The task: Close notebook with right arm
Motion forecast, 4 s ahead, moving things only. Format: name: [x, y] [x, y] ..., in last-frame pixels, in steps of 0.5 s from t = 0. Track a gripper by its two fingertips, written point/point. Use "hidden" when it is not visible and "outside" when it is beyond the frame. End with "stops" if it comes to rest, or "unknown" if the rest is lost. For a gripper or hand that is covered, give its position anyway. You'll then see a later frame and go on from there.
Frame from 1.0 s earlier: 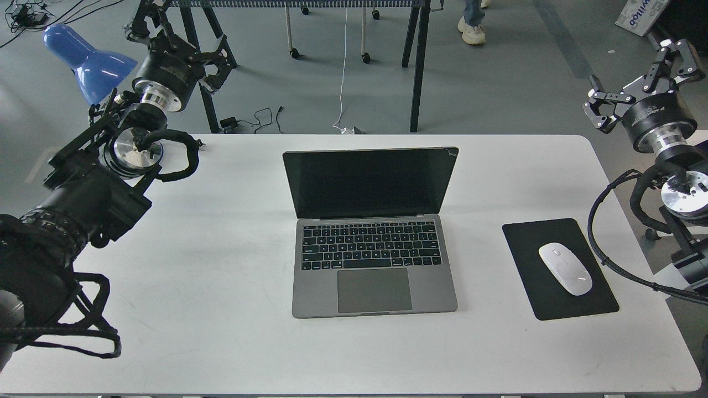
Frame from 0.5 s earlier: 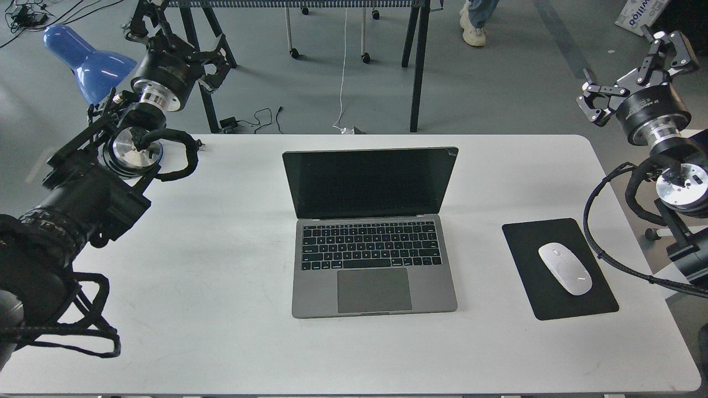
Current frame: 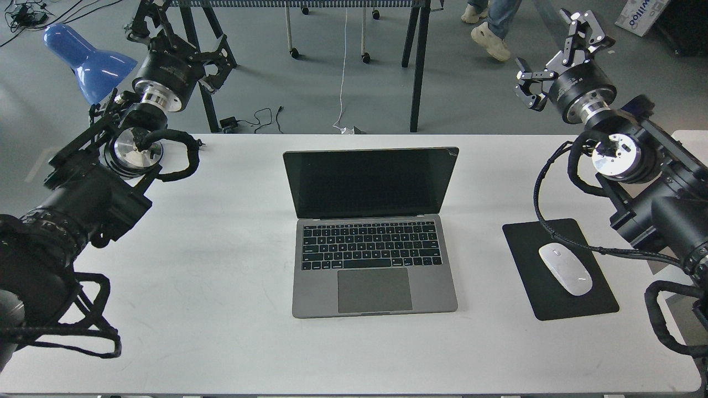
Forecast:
gray laptop: [372, 231] [372, 231] [372, 238] [373, 250] [374, 263] stops
robot's right gripper: [556, 11]/[516, 56] [478, 46]/[452, 92] [452, 69]/[431, 114] [411, 110]/[397, 154] [394, 158]/[386, 201] [395, 184]/[388, 226] [397, 208]/[395, 248] [399, 211]/[398, 251] [485, 85]/[459, 129]

